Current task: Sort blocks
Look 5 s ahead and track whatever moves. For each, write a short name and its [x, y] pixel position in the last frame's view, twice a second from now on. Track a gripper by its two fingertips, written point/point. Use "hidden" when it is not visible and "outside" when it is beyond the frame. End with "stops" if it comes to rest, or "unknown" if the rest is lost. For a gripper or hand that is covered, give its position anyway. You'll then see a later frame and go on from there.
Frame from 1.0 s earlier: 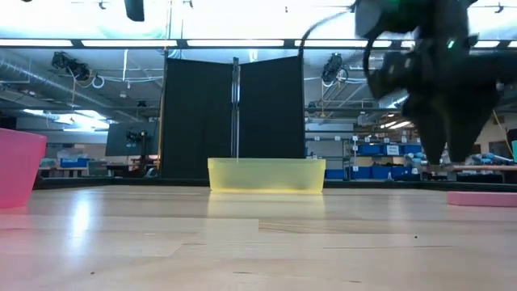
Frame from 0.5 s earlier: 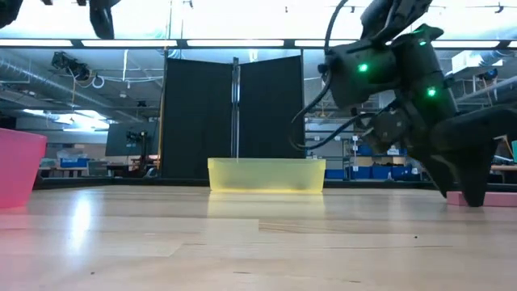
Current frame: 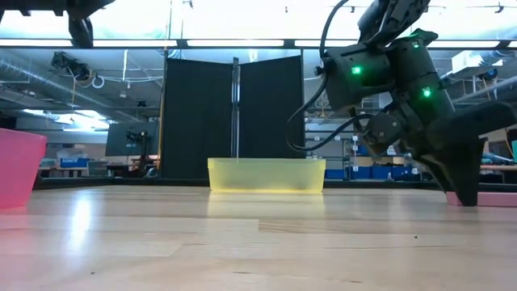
robot's left gripper: outside outside outside outside outside [113, 12]/[111, 10] [117, 30]/[116, 29] [118, 36]/[118, 35] [120, 53]/[120, 53] [123, 59]/[121, 58] [124, 58]/[121, 56]
robot's right gripper: [465, 209]/[457, 207] [365, 176]/[363, 176] outside/[161, 1] outside outside [215, 44]/[216, 44] [355, 74]/[355, 74] [378, 91]/[378, 91] [398, 81]/[398, 81] [406, 78]/[405, 78] [406, 76]/[404, 77]

